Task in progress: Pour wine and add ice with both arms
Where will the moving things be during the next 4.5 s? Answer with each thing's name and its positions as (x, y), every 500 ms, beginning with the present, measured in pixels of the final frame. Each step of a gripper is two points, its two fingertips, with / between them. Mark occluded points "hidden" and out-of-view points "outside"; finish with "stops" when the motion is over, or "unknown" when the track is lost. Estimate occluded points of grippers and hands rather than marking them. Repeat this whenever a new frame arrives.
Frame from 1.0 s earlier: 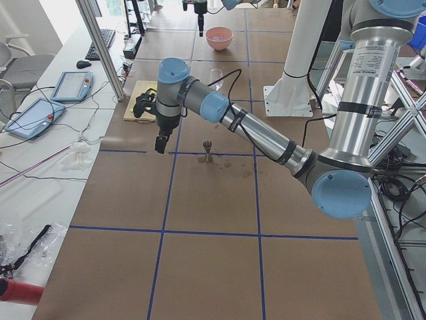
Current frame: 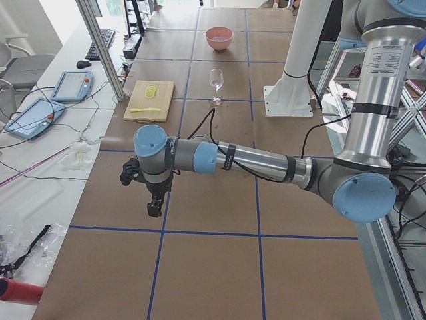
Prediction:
robot's left gripper: (159, 214)/(168, 192) (170, 225)/(177, 201) (174, 229)/(181, 205) (175, 230)/(181, 206) (175, 230)/(181, 206) (174, 229)/(181, 205) (176, 228)/(182, 205) stops
robot's right gripper: (202, 8)/(201, 2) (202, 4)/outside (202, 1)/outside (207, 0)/outside stops

